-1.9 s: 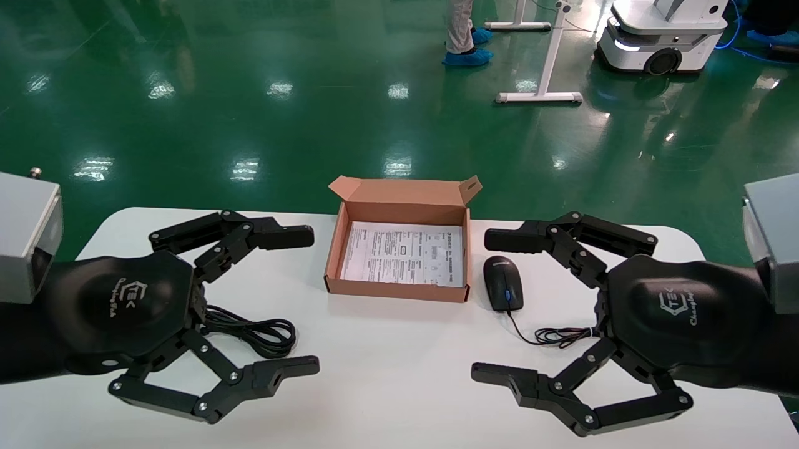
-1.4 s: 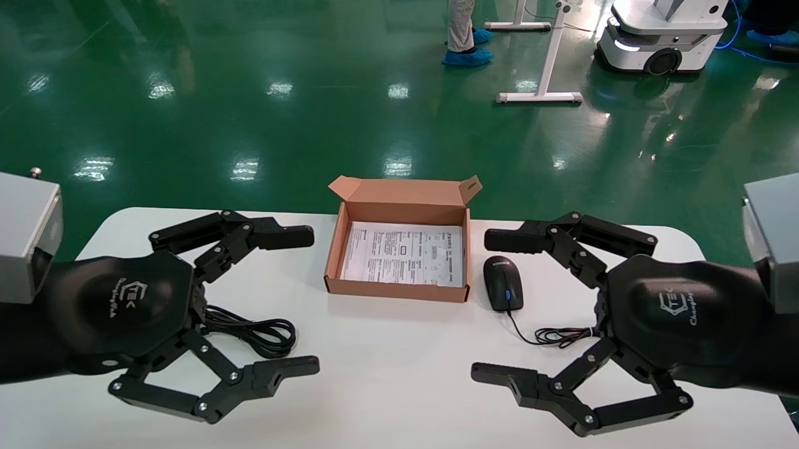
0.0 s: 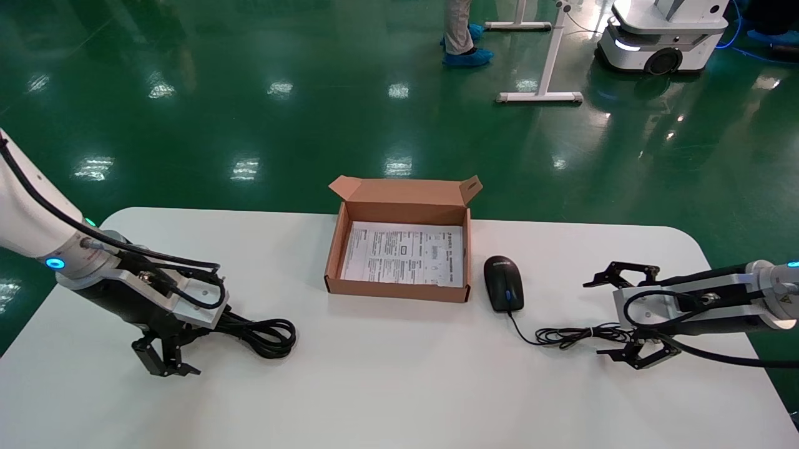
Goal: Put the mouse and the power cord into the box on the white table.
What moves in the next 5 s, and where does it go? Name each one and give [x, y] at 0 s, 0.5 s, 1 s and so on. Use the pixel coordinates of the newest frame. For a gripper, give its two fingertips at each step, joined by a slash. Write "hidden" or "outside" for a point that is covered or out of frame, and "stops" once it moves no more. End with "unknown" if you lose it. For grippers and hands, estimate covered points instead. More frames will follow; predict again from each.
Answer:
black wired mouse: [503, 283] [503, 283] [503, 283] [513, 264] [522, 244] [532, 224] [444, 229] [397, 239] [406, 254] [409, 255] [412, 257]
bundled black power cord: [230, 329] [230, 329] [230, 329] [233, 261] [237, 193] [241, 125] [292, 58] [325, 22] [334, 43] [354, 105] [375, 166]
robot's left gripper: [199, 360]/[226, 311] [210, 356]/[233, 308] [214, 353]/[234, 311] [221, 345]/[233, 320] [233, 310]/[236, 302] [250, 125]/[250, 119] [306, 19]/[305, 12] [311, 32]/[310, 25] [316, 42]/[315, 35] [323, 79]/[323, 72] [367, 162]/[368, 157]
robot's right gripper: [608, 346]/[597, 294] [602, 346]/[592, 294] [599, 342]/[591, 297] [593, 332]/[588, 307] [592, 293]/[591, 285] [559, 141]/[560, 135] [465, 123]/[465, 117] [433, 173]/[433, 168] [418, 206]/[418, 201] [409, 223]/[408, 219] [450, 190]/[450, 178]

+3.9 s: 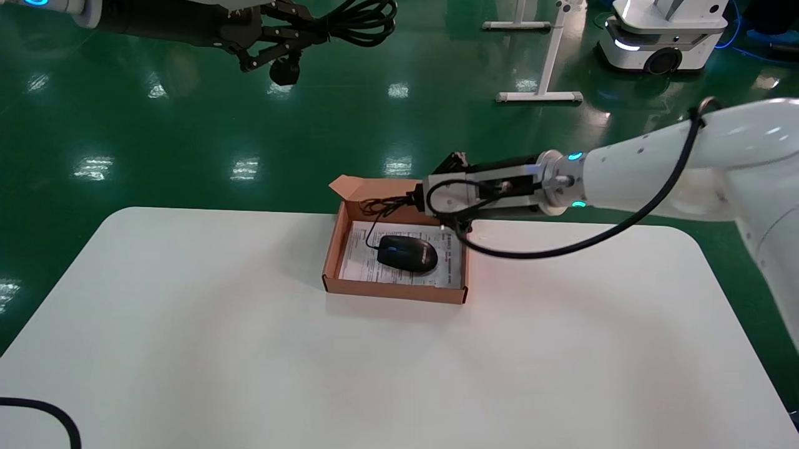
bundled black power cord: [330, 31] [350, 92] [370, 154] [415, 195] [403, 222] stops
robot's left gripper: [315, 40]/[315, 33] [320, 64]/[320, 57] [355, 150]/[356, 145] [396, 191]/[397, 186] [390, 212]/[392, 208] [398, 230]/[400, 221] [414, 256]/[413, 229] [400, 270]/[390, 218] [353, 296]/[342, 220] [294, 360]/[295, 254] [294, 359]/[295, 253]
robot's right gripper: [421, 201]/[420, 196] [409, 221]/[409, 217] [431, 203]/[431, 194] [537, 170]/[541, 142] [572, 210]/[577, 162] [560, 214]/[569, 160] [529, 214]/[546, 157] [511, 228]/[531, 166] [500, 280]/[515, 202] [495, 370]/[499, 263] [497, 366]/[501, 260]

